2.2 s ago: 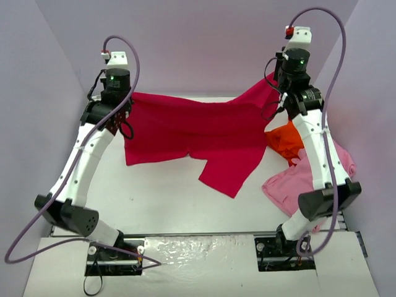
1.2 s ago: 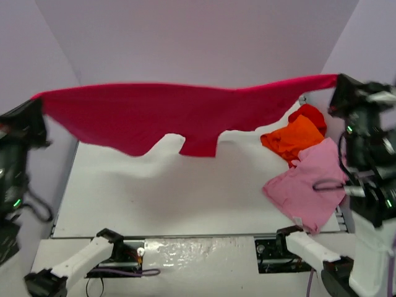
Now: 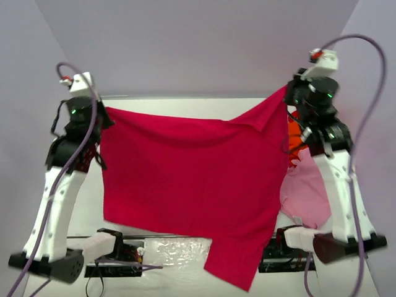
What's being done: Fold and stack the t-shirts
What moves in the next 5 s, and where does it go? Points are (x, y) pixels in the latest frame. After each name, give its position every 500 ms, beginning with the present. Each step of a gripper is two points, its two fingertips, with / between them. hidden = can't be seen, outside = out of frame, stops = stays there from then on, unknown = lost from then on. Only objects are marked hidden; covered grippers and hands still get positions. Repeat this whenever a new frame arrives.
crimson t-shirt: (201, 180) (196, 171) (196, 170) (195, 170) (194, 170) (195, 169) (195, 169) stops
left gripper: (110, 121)/(113, 123) (105, 104)/(138, 105) (131, 113)/(164, 115) (162, 139)/(190, 142) (180, 155)/(206, 158) (184, 160)/(209, 164) (184, 165)/(209, 169) (184, 170)/(209, 175) (168, 174)/(193, 177) (147, 178)/(172, 177) (147, 169)/(167, 167)
right gripper: (285, 99)/(288, 100) (250, 94)/(279, 94) (240, 110)/(263, 112) (232, 126)/(251, 129) (231, 132)/(242, 134) (231, 133)/(243, 135) (230, 133)/(247, 135) (229, 133)/(251, 135) (223, 162)/(247, 162) (216, 202)/(241, 199) (222, 182)/(239, 183)

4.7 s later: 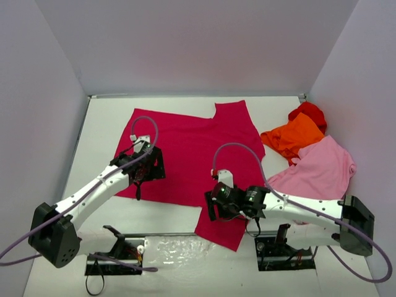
crimson t-shirt: (196, 166) (196, 166) (196, 166) (190, 164) (187, 163) (185, 162) stops
left gripper: (137, 179)/(163, 178) (155, 161)/(171, 158) (171, 150)/(174, 150) (161, 152)/(164, 150) (147, 160)/(157, 154) (132, 168)/(150, 158) (121, 175)/(144, 163) (118, 178)/(139, 167) (115, 180)/(136, 169) (115, 182)/(133, 170) (113, 184)/(132, 172)
right gripper: (212, 220)/(238, 216) (229, 154)/(241, 158) (236, 146)/(239, 147) (230, 137)/(234, 137) (225, 161)/(237, 160) (221, 185)/(240, 182) (219, 207)/(242, 204) (225, 222)/(240, 223) (227, 230)/(239, 233) (225, 232)/(239, 233) (224, 230)/(237, 230)

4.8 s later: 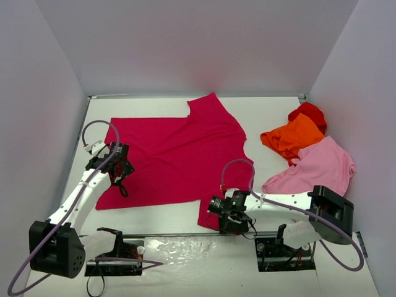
left gripper: (114, 183)/(132, 171) (111, 185)/(131, 173) (107, 187)/(129, 175) (103, 189)/(127, 177) (102, 196)/(123, 182) (102, 204)/(118, 187) (101, 204)/(114, 190) (99, 204)/(111, 194) (99, 205)/(112, 195) (101, 207)/(115, 194) (102, 209)/(118, 194)
right gripper: (223, 233)/(238, 233) (225, 226)/(236, 227) (227, 220)/(234, 220) (229, 214)/(232, 214) (230, 209)/(234, 208) (232, 203)/(235, 202) (233, 202)/(236, 201) (233, 202)/(236, 201) (233, 200)/(236, 200) (233, 199)/(236, 198) (234, 197)/(237, 196)

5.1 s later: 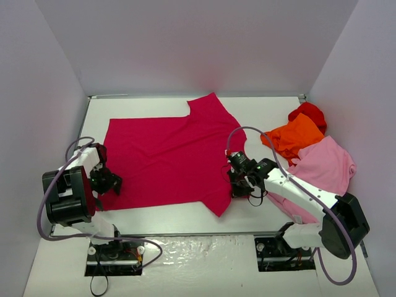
crimson t-shirt: (179, 158) (179, 159) (179, 159) (177, 160) (177, 160) (177, 161) (175, 159) (177, 156) (178, 151) (180, 147) (181, 144)
left gripper: (102, 209)/(119, 194) (113, 208)/(125, 193) (124, 207)/(130, 193) (101, 209)/(114, 190) (100, 215)/(112, 198) (107, 209)/(112, 205) (101, 199)/(104, 197) (101, 185)/(104, 183) (110, 167)/(113, 164) (115, 144)/(118, 142) (115, 137)/(118, 135)
right gripper: (234, 197)/(237, 196) (235, 196)/(238, 196) (236, 196)/(239, 196) (236, 197)/(239, 196) (236, 197)/(239, 196) (236, 196)/(239, 196) (236, 196)/(239, 196) (237, 193)/(240, 193) (237, 175)/(240, 175) (227, 164)/(230, 164) (233, 150)/(236, 150)

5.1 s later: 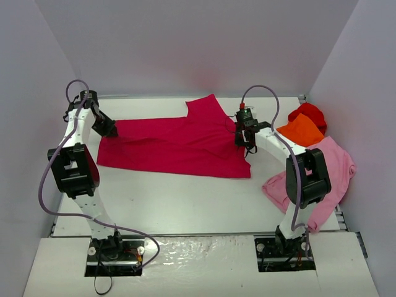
left gripper: (115, 137)/(118, 134) (116, 143)/(118, 141) (116, 144)/(119, 140) (118, 142)/(125, 132) (119, 143)/(127, 133) (121, 145)/(129, 136) (122, 147)/(130, 137) (122, 147)/(130, 138) (123, 150)/(131, 141) stops
right gripper: (236, 145)/(239, 145) (233, 145)/(236, 145) (225, 144)/(241, 146) (213, 152)/(235, 154) (215, 155)/(229, 155) (219, 153)/(224, 153) (216, 144)/(220, 144) (218, 148)/(224, 147) (218, 153)/(231, 153) (219, 150)/(223, 150) (212, 137)/(217, 137)

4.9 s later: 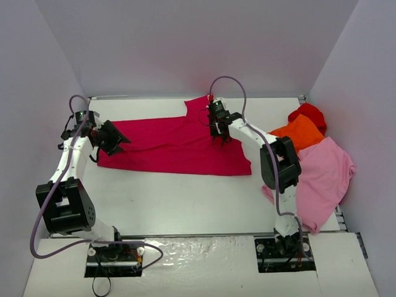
left gripper: (123, 151)/(131, 142) (124, 151)/(131, 142) (124, 152)/(131, 143) (124, 152)/(132, 144) (124, 152)/(132, 144) (124, 152)/(132, 144) (125, 152)/(132, 144) (123, 153)/(132, 145) (109, 158)/(122, 150) (104, 162)/(119, 154) (106, 164)/(122, 155)
right gripper: (213, 137)/(217, 137) (208, 137)/(223, 137) (211, 139)/(227, 138) (215, 140)/(231, 140) (218, 141)/(224, 141) (217, 135)/(221, 135) (213, 128)/(217, 128) (198, 134)/(216, 134) (167, 150)/(175, 150) (153, 162)/(159, 162) (154, 166)/(160, 167)

